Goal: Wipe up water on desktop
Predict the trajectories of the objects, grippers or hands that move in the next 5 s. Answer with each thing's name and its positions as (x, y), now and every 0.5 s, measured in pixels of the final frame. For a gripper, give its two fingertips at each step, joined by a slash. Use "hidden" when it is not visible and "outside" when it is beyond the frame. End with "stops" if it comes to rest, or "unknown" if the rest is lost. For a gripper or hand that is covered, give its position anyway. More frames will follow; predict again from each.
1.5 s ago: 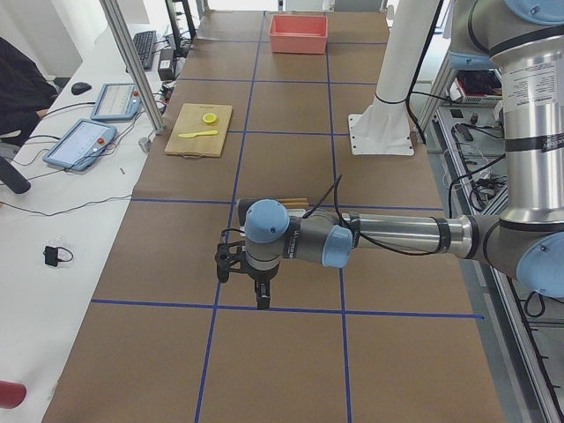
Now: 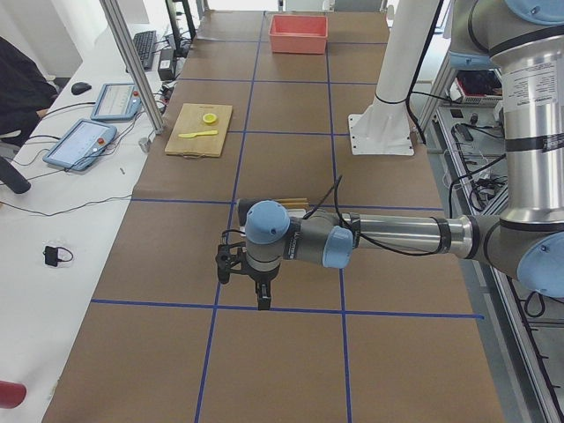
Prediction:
robot's left gripper: (262, 303)/(260, 271) (262, 303)/(260, 271) (262, 303)/(260, 271) (261, 303)/(260, 271) (260, 302)/(259, 270) (255, 292)/(255, 261) (240, 265)/(242, 234) (245, 224)/(241, 197) (251, 216)/(248, 189) (256, 216)/(253, 192) (258, 215)/(256, 192)

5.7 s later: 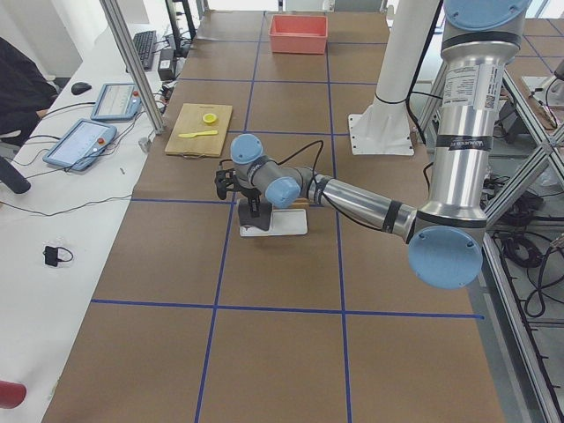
dark grey cloth: (255, 214) (255, 214) (255, 214) (255, 214) (255, 214) (255, 214) (248, 208) (240, 196) (236, 177) (232, 158) (230, 141)
robot's left gripper: (256, 214)/(255, 196) (257, 213)/(255, 197) (257, 211)/(256, 197) (256, 211)/(255, 200) (256, 209)/(256, 204) (256, 206)/(256, 205) (249, 200)/(249, 199) (240, 189)/(240, 188) (231, 160)/(231, 159) (232, 141)/(231, 141) (231, 128)/(231, 127)
robot's right gripper: (281, 5)/outside (282, 5)/outside (282, 5)/outside (282, 5)/outside (281, 5)/outside (281, 5)/outside (281, 5)/outside (276, 5)/outside (268, 5)/outside (263, 11)/(259, 6) (263, 26)/(254, 21)

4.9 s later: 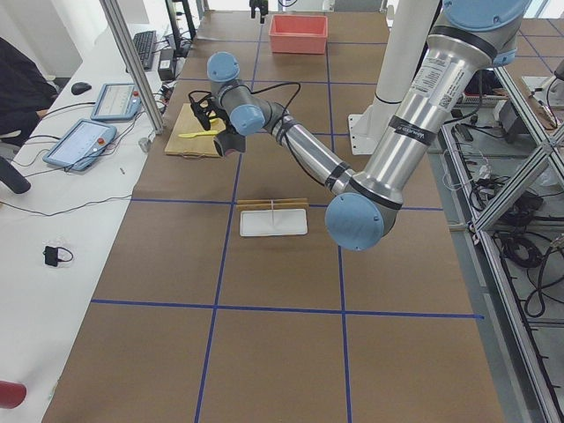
dark grey cloth: (229, 143) (235, 132) (241, 122) (247, 112) (255, 105) (264, 99) (269, 95) stops
robot's left gripper: (230, 131)/(230, 130) (238, 117)/(238, 116) (245, 109)/(245, 109) (248, 101)/(248, 100) (259, 92)/(258, 91) (267, 87)/(266, 87) (270, 85)/(270, 85) (271, 85)/(270, 85) (272, 85)/(271, 85) (272, 86)/(270, 84) (275, 92)/(263, 78)
robot's right gripper: (262, 22)/(254, 17) (266, 38)/(256, 34) (268, 54)/(257, 50) (274, 74)/(261, 69) (279, 85)/(265, 78) (284, 91)/(270, 84) (284, 93)/(271, 86) (282, 94)/(274, 90) (279, 93)/(278, 93) stops

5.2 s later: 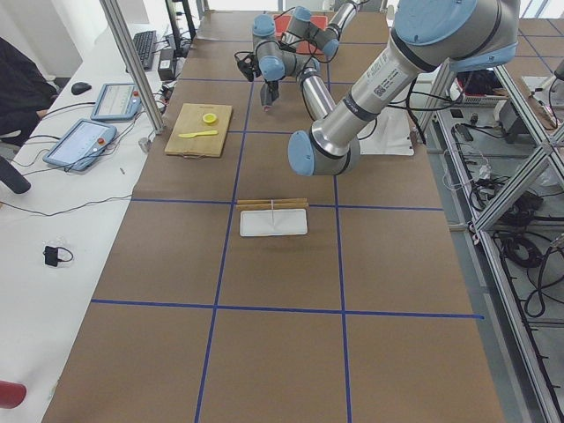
dark grey cloth: (268, 94) (265, 71) (269, 68) (274, 68) (280, 68) (297, 73) (313, 79) (303, 75) (288, 71) (280, 68) (280, 68)
robot's left gripper: (272, 92)/(260, 77) (263, 97)/(250, 81) (257, 111)/(245, 96) (257, 123)/(246, 107) (256, 128)/(245, 112) stops
robot's right gripper: (272, 87)/(272, 87) (261, 64)/(261, 64) (259, 48)/(259, 48) (276, 56)/(276, 56) (290, 67)/(290, 67) (305, 71)/(305, 71) (324, 75)/(324, 75) (318, 73)/(318, 73) (292, 66)/(292, 66) (269, 59)/(268, 58) (267, 62)/(267, 62)

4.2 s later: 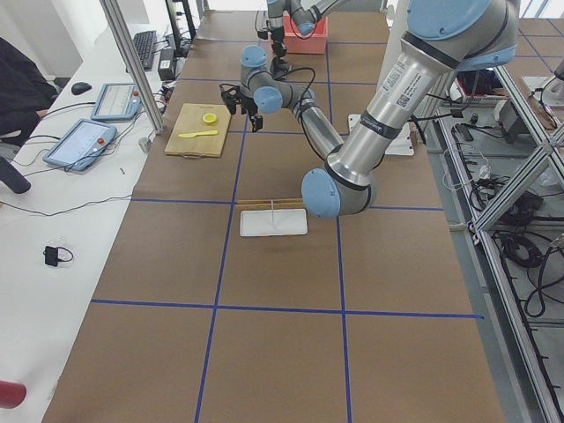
dark grey cloth: (280, 68) (280, 68) (279, 68) (302, 66) (306, 66) (295, 68) (281, 55) (264, 34) (253, 17) (262, 11) (271, 6)
robot's right gripper: (282, 64)/(282, 64) (264, 58)/(264, 58) (277, 64)/(277, 64) (308, 59)/(308, 59) (322, 60)/(321, 60) (300, 64)/(300, 64) (276, 60)/(275, 60) (257, 41)/(257, 41) (254, 6)/(254, 7) outside outside

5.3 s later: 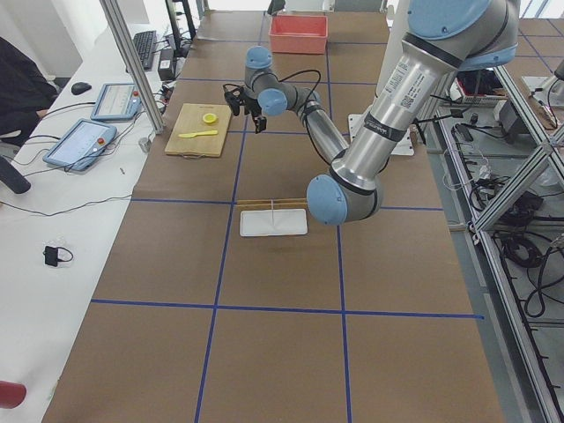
dark grey cloth: (277, 3) (271, 0) (281, 0) (291, 2) (295, 8) (300, 14) (304, 19) (303, 26) (302, 33) stops
robot's left gripper: (258, 132)/(248, 115) (258, 132)/(248, 115) (259, 133)/(249, 116) (259, 132)/(249, 115) (259, 132)/(250, 115) (253, 157)/(247, 137) (247, 220)/(247, 194) (253, 272)/(254, 243) (255, 296)/(255, 266) (255, 301)/(254, 271) (256, 307)/(254, 276)
robot's right gripper: outside outside outside outside (303, 6)/(303, 6) (305, 8)/(305, 8) (306, 8)/(306, 7) (304, 10)/(304, 4) (293, 7)/outside (278, 4)/outside (277, 8)/(278, 1)

